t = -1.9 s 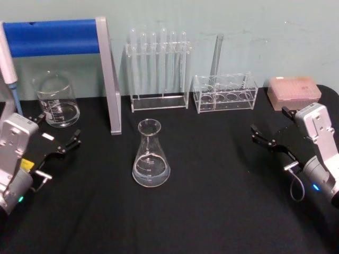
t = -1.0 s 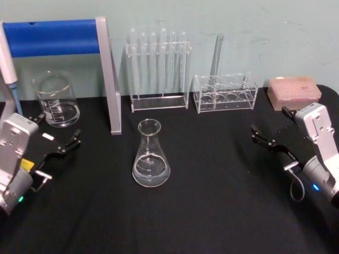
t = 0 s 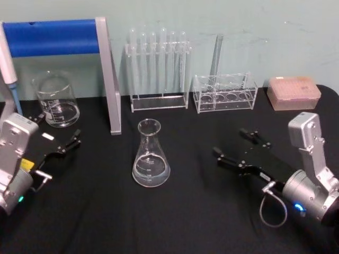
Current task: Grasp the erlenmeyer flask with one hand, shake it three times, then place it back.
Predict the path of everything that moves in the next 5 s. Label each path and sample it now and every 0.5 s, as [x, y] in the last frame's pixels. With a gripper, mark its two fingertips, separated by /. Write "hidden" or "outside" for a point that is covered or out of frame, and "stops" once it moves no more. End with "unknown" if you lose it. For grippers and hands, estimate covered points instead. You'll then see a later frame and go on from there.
glass erlenmeyer flask: [151, 156] [151, 156] [151, 156] [151, 156] [151, 156] [151, 156] [151, 156] [151, 155] [152, 154] [157, 144] [173, 133]
robot's right gripper: [214, 151]/[239, 133] [185, 159]/[206, 137] [164, 156]/[184, 133] [150, 153]/[170, 129] [143, 147]/[162, 124] [137, 140]/[156, 118] [135, 140]/[154, 117] [135, 139]/[153, 118] [139, 134]/[149, 123] [143, 127]/[152, 117] [164, 108]/[175, 99]

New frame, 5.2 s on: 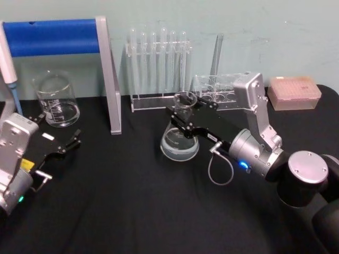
glass erlenmeyer flask: [181, 129] [177, 134] [172, 138] [165, 146] [148, 164] [147, 166] [173, 141] [202, 121] [212, 118] [180, 135] [153, 157]
robot's right gripper: [171, 107]/[183, 98] [174, 107]/[186, 98] [172, 109]/[183, 101] [153, 123]/[164, 113] [133, 144]/[143, 132] [126, 152]/[136, 138] [164, 116]/[175, 107] [205, 93]/[218, 86] [212, 92]/[225, 85] [167, 112]/[179, 103] [137, 137]/[148, 125]

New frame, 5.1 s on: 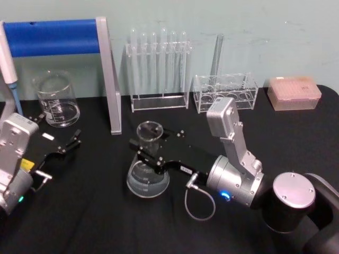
glass erlenmeyer flask: [148, 162] [147, 164] [178, 144] [209, 123] [212, 120] [194, 131] [166, 150] [153, 162] [170, 147] [196, 125] [217, 117]
robot's right gripper: [135, 141]/[145, 128] [133, 142]/[143, 130] [169, 112]/[181, 104] [205, 95]/[218, 89] [216, 92]/[229, 86] [183, 107]/[196, 100] [151, 129]/[163, 119] [134, 143]/[145, 131] [153, 126]/[165, 116] [187, 102]/[199, 95] [209, 93]/[222, 87]

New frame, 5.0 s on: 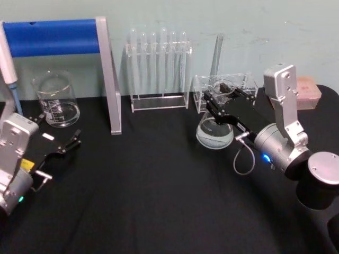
glass erlenmeyer flask: [217, 117] [209, 121] [193, 130] [186, 135] [184, 140] [181, 149] [180, 153] [179, 156] stops
robot's right gripper: [209, 93]/[222, 87] [201, 97]/[214, 91] [183, 106]/[196, 98] [175, 111]/[187, 102] [173, 117]/[185, 108] [169, 127]/[181, 118] [168, 131]/[179, 123] [167, 134]/[179, 125] [167, 135]/[179, 126] [166, 135]/[179, 125] [161, 140]/[185, 121]

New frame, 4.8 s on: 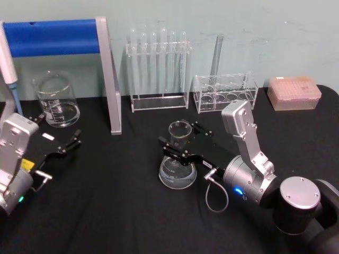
robot's right gripper: [163, 138]/[183, 122] [161, 140]/[186, 121] [168, 146]/[192, 127] [180, 157]/[203, 136] [204, 153]/[229, 134] [233, 118]/[263, 105] [233, 113]/[263, 100] [229, 116]/[258, 102] stops

